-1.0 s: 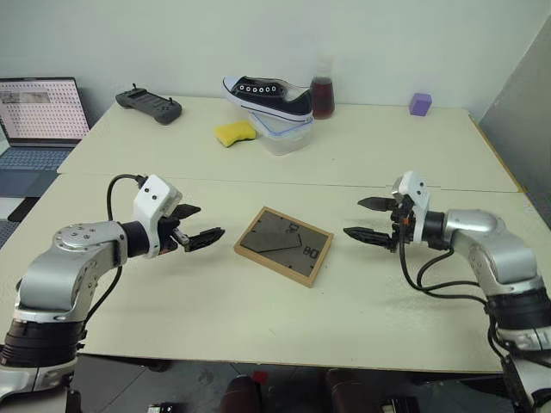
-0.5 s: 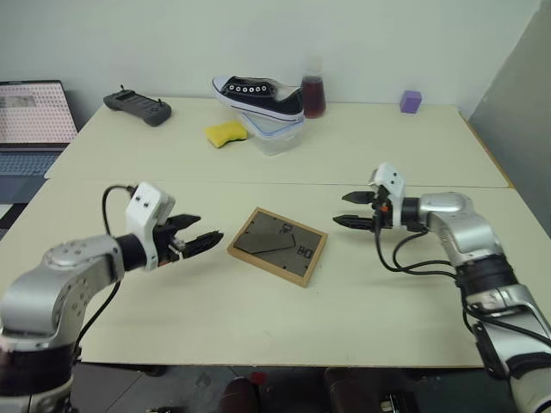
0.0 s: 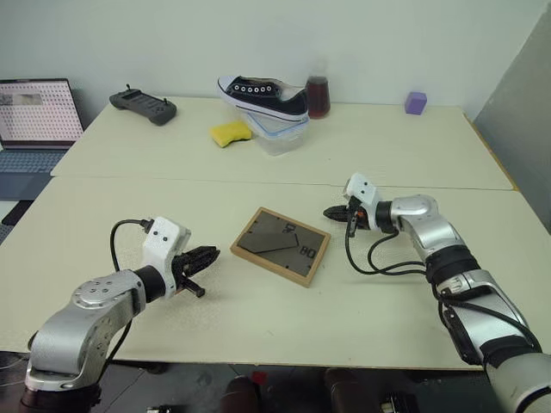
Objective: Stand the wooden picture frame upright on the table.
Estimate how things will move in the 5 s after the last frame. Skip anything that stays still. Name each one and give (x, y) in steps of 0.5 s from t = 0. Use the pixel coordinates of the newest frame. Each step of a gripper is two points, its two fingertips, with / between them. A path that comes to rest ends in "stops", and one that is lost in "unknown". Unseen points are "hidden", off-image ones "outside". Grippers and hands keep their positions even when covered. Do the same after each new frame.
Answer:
wooden picture frame: (281, 246) (284, 249) (297, 258) (297, 258) (285, 259) (268, 256) (268, 247) (276, 188) (278, 186) (284, 192) (289, 199)
left gripper: (220, 252)/(216, 248) (252, 250)/(250, 246) (267, 256)/(264, 252) (238, 266)/(234, 268) (257, 286)/(252, 290) (278, 277)/(271, 283) (275, 273)/(270, 280) (285, 226)/(280, 231) (291, 224)/(286, 231) (294, 229)/(289, 236) (298, 235)/(291, 242)
right gripper: (323, 213)/(325, 211) (314, 249)/(317, 246) (329, 264)/(331, 262) (333, 251)/(336, 249) (313, 256)/(316, 253) (301, 254)/(304, 251) (320, 207)/(323, 205) (290, 179)/(303, 162) (263, 189)/(288, 161) (281, 183)/(299, 173) (299, 178)/(309, 185)

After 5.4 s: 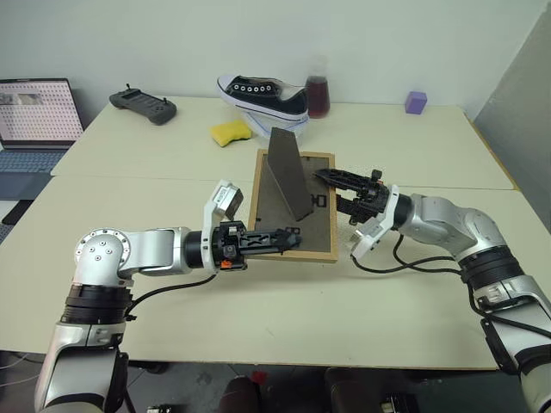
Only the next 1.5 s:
wooden picture frame: (294, 204) (296, 204) (294, 185) (303, 188)
left gripper: (300, 239)/(294, 246) (302, 230)/(294, 243) (252, 212)/(225, 205) (267, 227)/(239, 213)
right gripper: (314, 173)/(317, 194) (313, 179)/(318, 196) (298, 211)/(311, 197) (294, 227)/(307, 215)

